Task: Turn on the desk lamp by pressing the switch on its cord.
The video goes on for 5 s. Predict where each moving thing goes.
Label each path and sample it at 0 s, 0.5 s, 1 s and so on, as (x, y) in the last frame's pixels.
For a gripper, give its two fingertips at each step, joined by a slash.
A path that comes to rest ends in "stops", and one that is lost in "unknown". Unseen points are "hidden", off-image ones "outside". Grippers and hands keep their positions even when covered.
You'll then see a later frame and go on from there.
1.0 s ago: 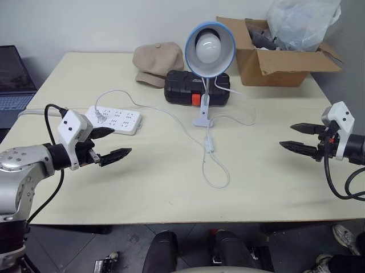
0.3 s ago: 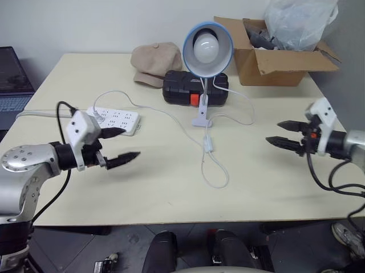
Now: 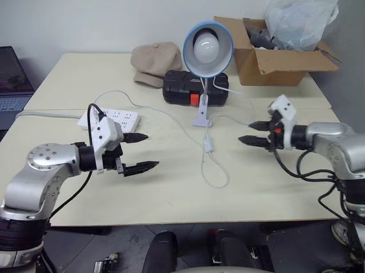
white lamp cord switch: (208, 144) (208, 144) (208, 144) (207, 144) (209, 143) (215, 129) (212, 126) (209, 133) (206, 138) (204, 137) (202, 136)
left gripper: (149, 136)/(160, 162) (158, 143)/(167, 168) (162, 143)/(171, 169) (162, 144)/(171, 170) (161, 144)/(169, 170) (169, 114)/(181, 138) (197, 127)/(206, 146) (198, 130)/(208, 143) (202, 132)/(211, 142) (206, 135)/(212, 141) (210, 137)/(213, 139)
right gripper: (248, 126)/(238, 138) (210, 131)/(207, 135) (202, 133)/(199, 136) (202, 135)/(199, 138) (202, 134)/(201, 135) (210, 118)/(209, 119) (206, 111)/(205, 113) (201, 118)/(200, 119) (197, 122)/(196, 123) (195, 122)/(194, 123) (193, 121)/(192, 122)

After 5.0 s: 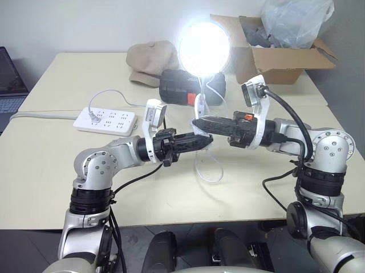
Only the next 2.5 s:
white lamp cord switch: (202, 136) (201, 136) (206, 132) (214, 146) (210, 147) (205, 146)
left gripper: (210, 137)/(213, 139) (209, 136)/(213, 139) (198, 160)/(201, 176) (181, 164)/(185, 193) (164, 147)/(172, 174) (143, 123)/(156, 146)
right gripper: (193, 121)/(192, 122) (192, 121)/(191, 122) (199, 117)/(198, 118) (209, 135)/(208, 136) (224, 133)/(220, 143) (242, 129)/(235, 149)

